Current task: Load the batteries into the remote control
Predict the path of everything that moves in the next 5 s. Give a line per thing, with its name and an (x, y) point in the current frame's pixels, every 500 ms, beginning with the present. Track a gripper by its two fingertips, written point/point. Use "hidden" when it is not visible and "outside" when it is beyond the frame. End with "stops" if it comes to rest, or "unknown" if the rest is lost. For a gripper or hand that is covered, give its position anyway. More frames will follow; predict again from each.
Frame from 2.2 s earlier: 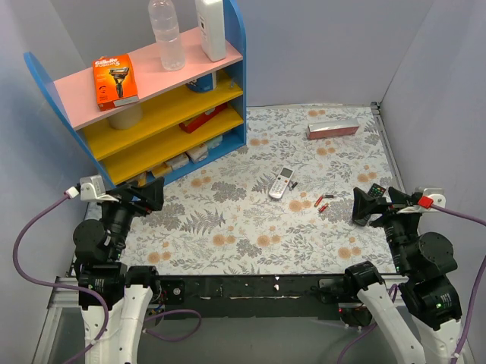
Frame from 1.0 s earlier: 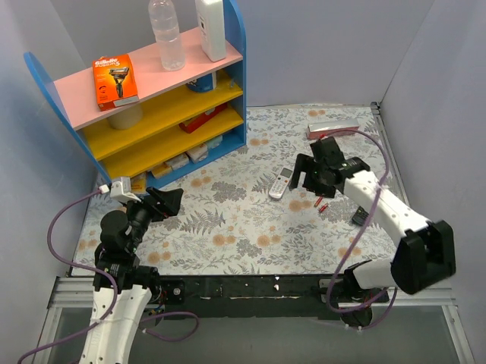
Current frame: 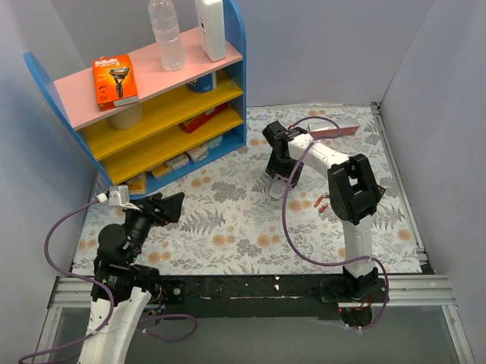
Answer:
white remote control: (281, 183) (271, 185) (265, 189) (264, 190) (262, 184) (245, 170) (239, 170) (236, 172) (234, 173) (233, 175) (230, 175)
robot's left gripper: (161, 193)/(182, 192) (163, 193)/(184, 193) (168, 194)/(189, 193) (185, 189)/(204, 186) (196, 183)/(212, 181) (209, 171)/(222, 175) (219, 157)/(222, 161) (229, 159)/(228, 157) (229, 160)/(228, 159) (229, 160)/(228, 160) (226, 162)/(225, 162)
robot's right gripper: (275, 178)/(292, 183) (267, 180)/(281, 183) (260, 202)/(276, 201) (259, 203)/(275, 200) (264, 206)/(277, 204) (247, 190)/(256, 183) (239, 195)/(244, 187) (239, 195)/(244, 188) (238, 197)/(243, 190) (236, 199)/(240, 192) (235, 200)/(239, 192)

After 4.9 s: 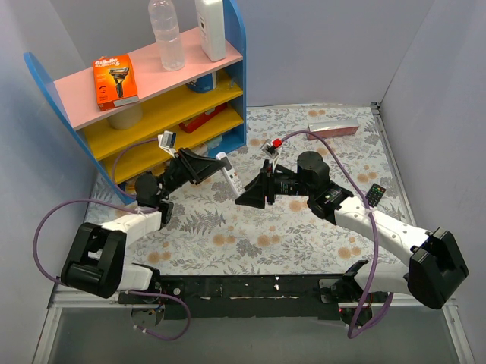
white remote control: (231, 175) (226, 172) (223, 164) (221, 165) (220, 165) (220, 165) (224, 164) (228, 162) stops
white battery cover: hidden hidden (228, 173) (226, 173) (225, 171) (225, 171) (230, 171) (235, 171) stops
robot's left gripper: (227, 161)/(226, 162) (219, 156)/(220, 159) (210, 147)/(216, 142) (208, 152)/(214, 146) (208, 154)/(214, 147) (206, 154)/(212, 147) (200, 156)/(211, 151) (217, 151)/(223, 159) (225, 148)/(225, 157) (227, 150)/(225, 157) (228, 151)/(227, 153)
robot's right gripper: (235, 199)/(239, 192) (233, 194)/(240, 180) (232, 190)/(246, 170) (225, 182)/(240, 165) (217, 183)/(231, 169) (220, 179)/(225, 174) (225, 174)/(230, 169) (233, 183)/(235, 179) (230, 183)/(231, 179) stops

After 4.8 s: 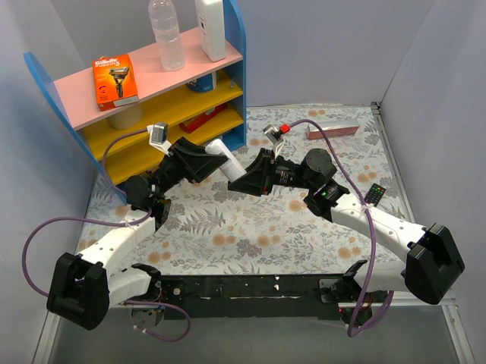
white remote control: (227, 162) (229, 162) (230, 175) (230, 189) (229, 198) stops
white battery cover: (235, 172) (237, 172) (236, 185) (235, 199) (234, 207) stops
robot's left gripper: (228, 151)/(227, 155) (228, 150)/(228, 151) (228, 159)/(230, 157) (228, 177)/(231, 174) (229, 190)/(232, 186) stops
robot's right gripper: (228, 184)/(228, 181) (228, 188)/(230, 178) (244, 181)/(254, 166) (250, 196)/(257, 173) (245, 215)/(247, 194) (240, 215)/(241, 197) (239, 216)/(240, 198) (239, 215)/(240, 201) (238, 211)/(239, 204) stops

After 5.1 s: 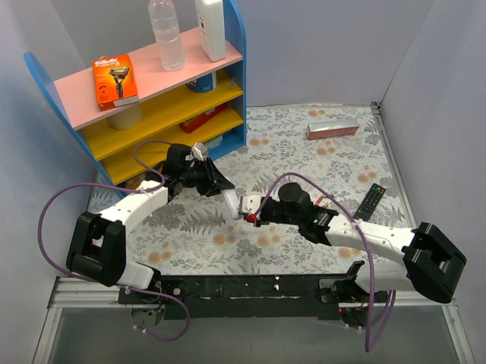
white remote control: (230, 199) (228, 200) (228, 204) (225, 208) (214, 206) (202, 203) (198, 206) (199, 206) (200, 207) (204, 209) (221, 204)
white battery cover: (234, 209) (235, 209) (238, 212) (249, 222) stops
red battery: (318, 201) (318, 201) (318, 201) (318, 201) hidden hidden (318, 201) (318, 201) (317, 201) (310, 202) (280, 192)
robot's left gripper: (230, 190)/(234, 187) (226, 191)/(230, 188) (227, 195)/(231, 192) (224, 198)/(228, 195) (213, 194)/(217, 193) (194, 190)/(198, 190) (195, 195)/(199, 196) (196, 196)/(200, 197) (196, 196)/(200, 197) (201, 198)/(205, 199) (218, 197)/(220, 199)
robot's right gripper: (239, 210)/(239, 205) (240, 209)/(241, 205) (242, 216)/(242, 211) (251, 213)/(255, 205) (262, 203)/(282, 190) (282, 189)/(306, 188) (311, 192)/(321, 195) (317, 197)/(323, 200) (317, 198)/(321, 200) (313, 199)/(313, 199) (281, 177)/(281, 177)

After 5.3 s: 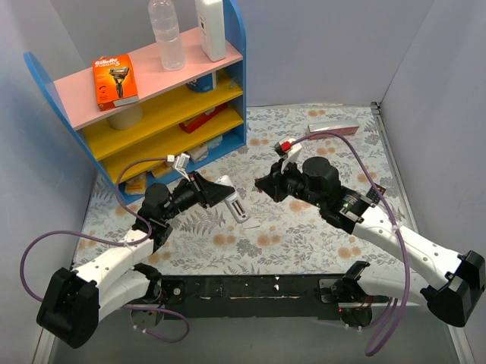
red battery: (258, 185) (248, 193) (246, 198) (245, 201) (245, 202) (245, 202) (243, 201) (242, 204) (243, 208) (244, 211) (244, 211)
robot's left gripper: (232, 187)/(234, 188) (236, 181)/(238, 180) (237, 182)/(239, 182) (237, 183)/(239, 182) (236, 183)/(239, 182) (236, 184)/(239, 182) (236, 182)/(240, 181) (236, 186)/(240, 185) (238, 189)/(242, 189) stops
robot's right gripper: (257, 181)/(257, 181) (245, 192)/(245, 192) (244, 193)/(244, 193) (244, 195)/(244, 195) (244, 196)/(245, 195) (242, 199)/(246, 195) (242, 203)/(256, 187) (249, 206)/(253, 188) (243, 206)/(244, 199) stops

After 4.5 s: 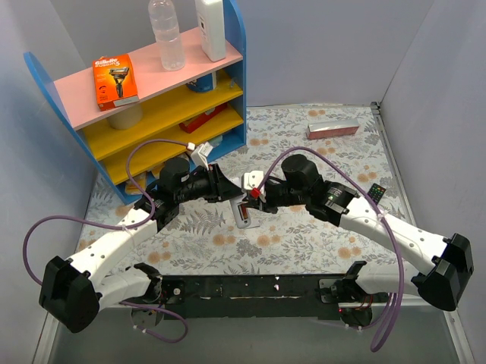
white remote control: (239, 203) (239, 203) (240, 204) (240, 203) (238, 194) (240, 199) (235, 206) (232, 206) (228, 206) (226, 205) (231, 205)
red battery: (244, 211) (244, 211) (245, 212) (246, 212) (244, 201) (246, 205) (240, 212) (237, 212) (234, 212) (232, 212) (237, 212)
robot's left gripper: (240, 191)/(243, 191) (240, 191)/(244, 191) (241, 191)/(244, 190) (241, 191)/(244, 191) (239, 181)/(243, 181) (238, 191)/(242, 190) (232, 194)/(236, 193) (224, 192)/(228, 191) (219, 195)/(224, 193) (223, 195)/(227, 194) (230, 195)/(234, 195)
robot's right gripper: (242, 204)/(242, 201) (241, 204)/(241, 202) (241, 205)/(241, 205) (242, 206)/(242, 206) (249, 218)/(248, 209) (252, 215)/(256, 202) (288, 200)/(303, 195) (316, 202)/(331, 207) (318, 206)/(330, 212) (322, 208)/(329, 211) (322, 214)/(322, 214)

